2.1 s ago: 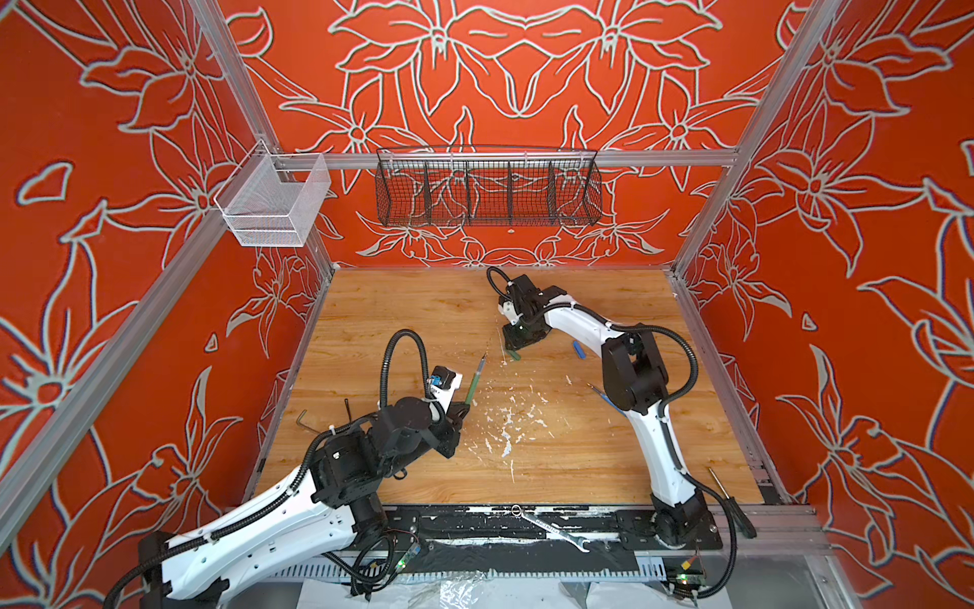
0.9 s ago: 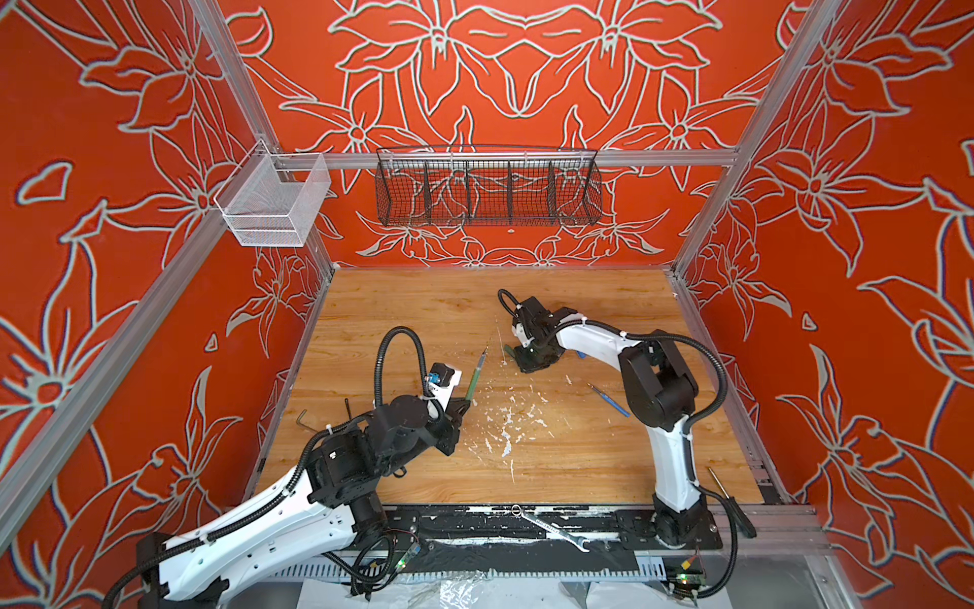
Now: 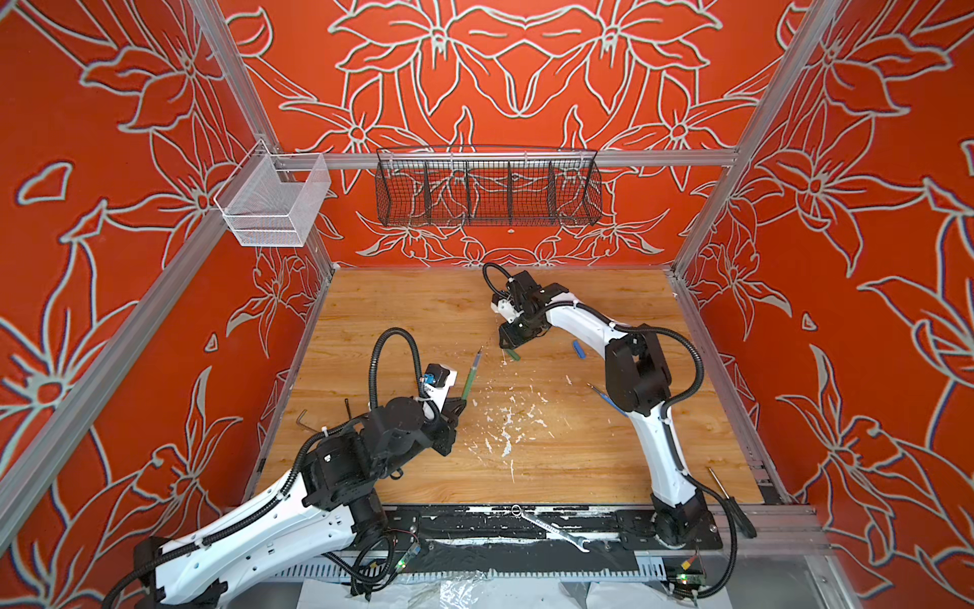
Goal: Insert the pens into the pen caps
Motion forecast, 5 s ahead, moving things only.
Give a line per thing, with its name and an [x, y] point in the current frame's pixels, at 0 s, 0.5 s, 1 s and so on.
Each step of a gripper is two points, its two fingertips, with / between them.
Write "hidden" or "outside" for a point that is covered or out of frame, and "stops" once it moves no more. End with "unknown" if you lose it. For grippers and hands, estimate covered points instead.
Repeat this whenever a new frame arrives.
green pen: [472, 375] [472, 376] [473, 377] [473, 378] [472, 378] [474, 382] [479, 385] [487, 382] [495, 378] [500, 375] [490, 367]
green pen cap: [514, 355] [514, 355] [514, 355] [514, 355] [515, 356] [516, 355] [512, 351] [510, 345] [507, 339] [506, 333] [509, 330]
left gripper: [460, 397]/[467, 400] [460, 399]/[468, 402] [461, 400]/[469, 403] [461, 400]/[468, 403] [460, 401]/[468, 404] [462, 403]/[470, 406] [467, 406]/[475, 409] [477, 402]/[483, 407] [486, 399]/[491, 404] [492, 395]/[497, 401] [482, 386]/[488, 391]
right gripper: [502, 344]/[511, 349] [504, 347]/[513, 350] [505, 350]/[514, 352] [505, 352]/[514, 354] [507, 353]/[516, 355] [511, 350]/[519, 354] [510, 345]/[513, 351] [509, 340]/[511, 346] [508, 334]/[510, 342] [508, 329]/[509, 336] [510, 326]/[511, 334]

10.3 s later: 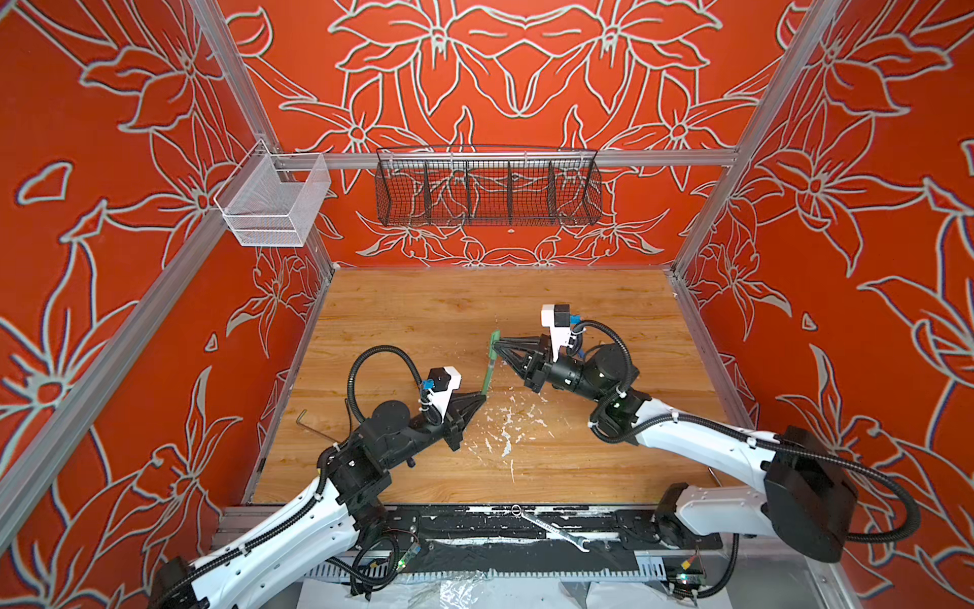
green pen: [489, 371] [489, 363] [490, 356] [489, 360] [493, 362] [498, 357] [513, 353] [513, 353] [513, 352] [513, 350] [513, 343]
green pen cap: [493, 344] [494, 338] [496, 335] [495, 337] [501, 339] [505, 335] [522, 327] stops
left gripper: [481, 391]/[485, 397] [481, 383]/[485, 387] [481, 378]/[485, 384] [479, 381]/[483, 387] [484, 382]/[489, 388] [485, 378]/[493, 386] [476, 360]/[502, 382] [486, 364]/[505, 380] [495, 368]/[507, 379] [504, 371]/[509, 377] [506, 366]/[510, 372]
right gripper: [495, 341]/[496, 347] [496, 340]/[495, 349] [504, 332]/[496, 350] [500, 340]/[495, 357] [492, 354]/[487, 360] [494, 346]/[491, 352] [510, 336]/[508, 343] stops

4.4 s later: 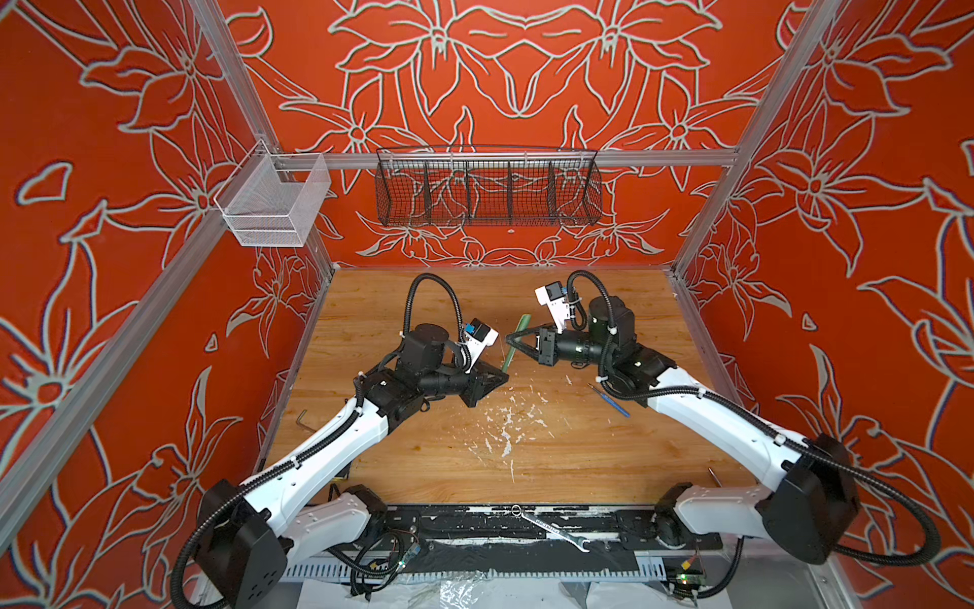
green pen: [513, 352] [513, 343] [516, 349] [516, 353] [517, 353] [517, 353] [521, 352] [527, 341] [528, 343] [527, 347] [519, 381]
green pen cap: [522, 327] [519, 320] [524, 327] [524, 332] [525, 330] [526, 330] [528, 329] [533, 320] [536, 323] [535, 327] [523, 358]
left gripper: [504, 371]/[508, 378] [505, 365]/[510, 371] [508, 371]/[513, 378] [508, 376]/[513, 382] [508, 376]/[513, 382] [508, 376]/[513, 382] [513, 375]/[517, 381] [521, 365]/[525, 371] [522, 365]/[527, 371] [521, 346]/[523, 351] [518, 313]/[520, 318]
right gripper: [510, 336]/[508, 343] [511, 341]/[510, 349] [539, 324]/[536, 332] [530, 318]/[525, 326] [522, 314]/[517, 320] [520, 314]/[516, 320] [521, 314]/[517, 320] [527, 303]/[524, 309] [531, 303]/[528, 309] [532, 308]/[530, 315] [518, 339]/[516, 344]

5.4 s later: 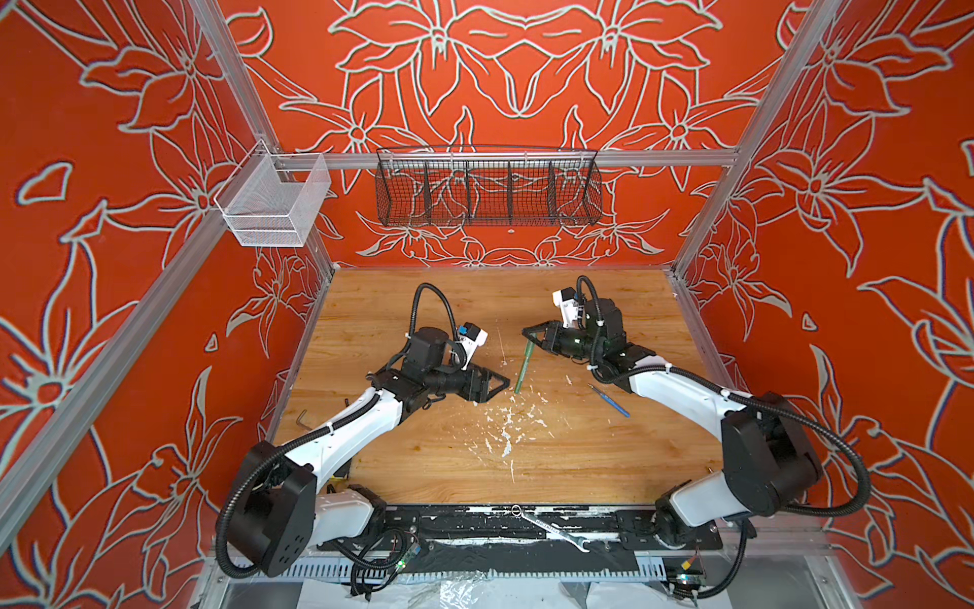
green pen: [524, 368] [517, 362] [517, 360] [518, 358] [520, 358] [527, 353] [537, 344] [540, 335] [539, 334] [522, 367] [566, 361]
green pen cap: [530, 346] [525, 340] [524, 340] [525, 339] [527, 338] [533, 333] [544, 326] [550, 319] [550, 318] [530, 343] [568, 339]
left gripper: [507, 378]/[510, 384] [514, 388]/[517, 394] [517, 384]/[520, 389] [518, 383]/[521, 389] [517, 382]/[520, 388] [522, 375]/[525, 381] [532, 366]/[535, 372] [534, 353]/[537, 359] [531, 345]/[533, 352] [513, 359]/[514, 367] [496, 368]/[495, 377]
right gripper: [525, 329]/[522, 333] [519, 323]/[517, 329] [518, 324]/[516, 330] [520, 322]/[519, 329] [522, 320]/[521, 327] [530, 316]/[528, 323] [544, 309]/[541, 315] [552, 301]/[549, 308] [551, 299]/[549, 308] [524, 326]/[522, 332] [560, 328]/[564, 331]

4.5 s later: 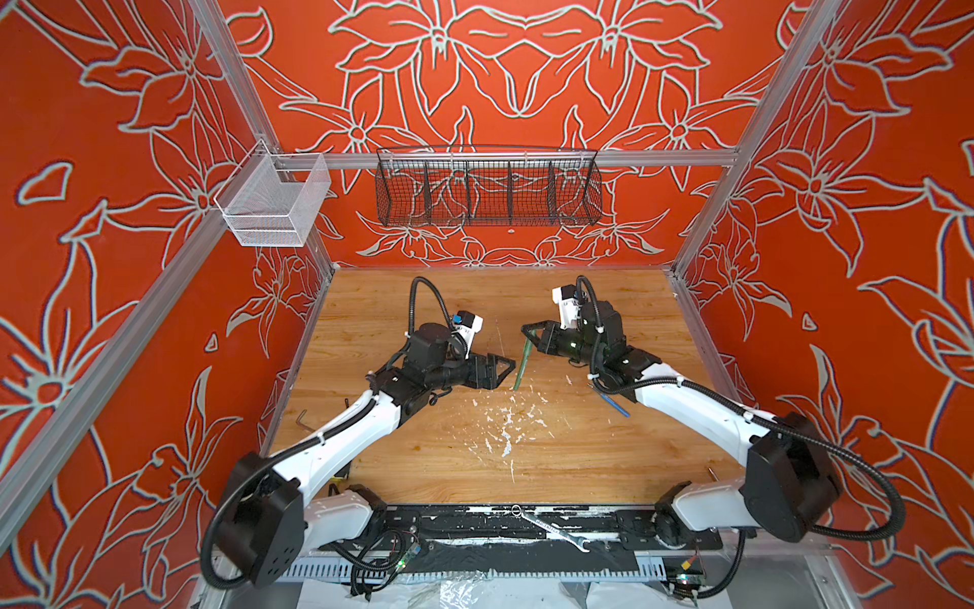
green pen: [522, 367] [566, 361] [610, 356] [633, 350] [637, 346] [637, 347] [640, 348] [640, 346] [630, 344] [622, 338] hidden
green pen cap: [530, 343] [568, 339] [606, 336] [626, 333] [630, 329] [629, 331] [630, 333] [632, 331] [619, 329] [613, 326] hidden
left gripper: [513, 359]/[514, 367] [496, 368]/[495, 377] [479, 376]/[475, 387] [472, 379]/[467, 391] [472, 378]/[467, 391] [472, 378]/[467, 391] [471, 379]/[466, 394] [476, 381]/[471, 395] [484, 382]/[478, 396] [502, 388]/[496, 400] [484, 381]/[479, 394]
right gripper: [524, 326]/[522, 332] [560, 328]/[564, 331] [596, 330]/[607, 329] [614, 329]/[628, 327] [616, 326]/[630, 325] [614, 329]/[629, 327] [608, 330]/[630, 329] [607, 324]/[628, 324] [609, 317]/[624, 320] [607, 321]/[622, 323] [587, 381]/[598, 385]

